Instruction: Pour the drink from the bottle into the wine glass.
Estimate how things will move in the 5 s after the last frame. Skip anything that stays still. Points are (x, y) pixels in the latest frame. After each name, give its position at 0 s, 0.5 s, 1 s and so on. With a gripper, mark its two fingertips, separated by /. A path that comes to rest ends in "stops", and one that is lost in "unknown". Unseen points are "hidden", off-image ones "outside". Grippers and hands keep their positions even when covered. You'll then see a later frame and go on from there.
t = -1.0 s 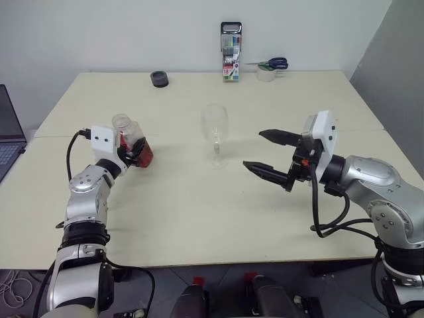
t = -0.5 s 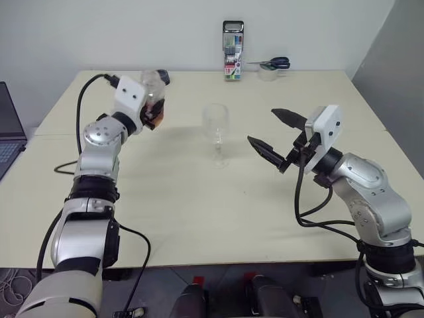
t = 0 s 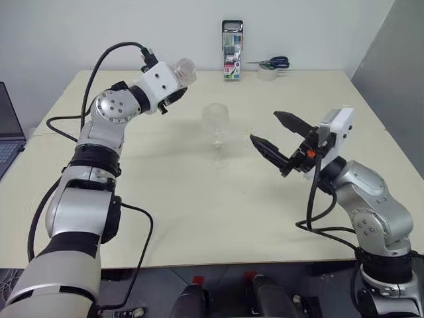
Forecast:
clear plastic drink bottle: (170, 85) (174, 87) (176, 86) (178, 83) (180, 77) (179, 73) (178, 70) (177, 67) (178, 66) (176, 72) (129, 81)
left gripper: (163, 75)/(186, 88) (168, 73)/(183, 94) (172, 71)/(180, 94) (176, 68)/(178, 91) (181, 64)/(176, 86) (183, 60)/(174, 82) (184, 59)/(173, 80) (184, 57)/(172, 78) (185, 56)/(174, 77) (170, 56)/(184, 79) (119, 82)/(141, 80)
right gripper: (250, 136)/(274, 113) (243, 141)/(266, 115) (241, 140)/(266, 114) (242, 137)/(267, 112) (242, 135)/(268, 111) (242, 136)/(267, 111) (242, 136)/(267, 111) (242, 136)/(268, 111) (242, 136)/(267, 111) (241, 138)/(265, 113) (237, 158)/(256, 128)

